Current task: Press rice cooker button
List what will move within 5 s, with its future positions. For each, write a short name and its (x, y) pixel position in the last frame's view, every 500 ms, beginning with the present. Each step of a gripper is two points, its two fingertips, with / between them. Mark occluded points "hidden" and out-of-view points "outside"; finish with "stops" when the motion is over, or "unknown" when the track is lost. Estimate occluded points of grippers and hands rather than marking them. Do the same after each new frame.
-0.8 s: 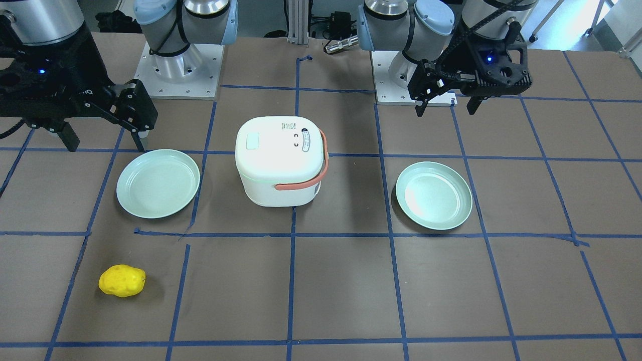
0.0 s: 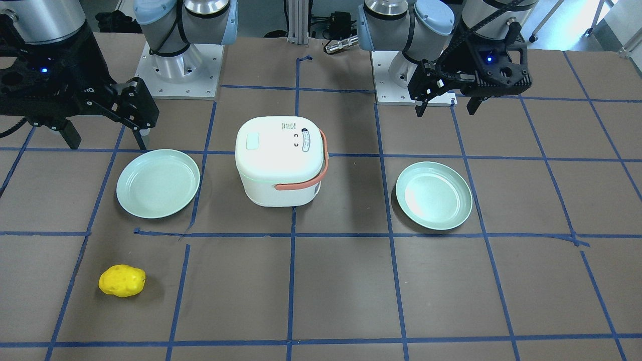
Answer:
white rice cooker lid: (280, 147) (280, 147) (280, 147) (280, 147) (280, 147) (280, 147) (280, 147) (280, 147) (285, 137) (290, 127) (306, 123)
robot's right gripper: (142, 146)/(79, 145) (144, 144)/(81, 143) (145, 144)/(83, 143) (179, 140)/(138, 141) (219, 139)/(213, 139) (241, 146)/(236, 147) (246, 148)/(242, 148) (250, 146)/(245, 147) (253, 146)/(237, 147) (234, 138)/(185, 138) (169, 139)/(112, 135)

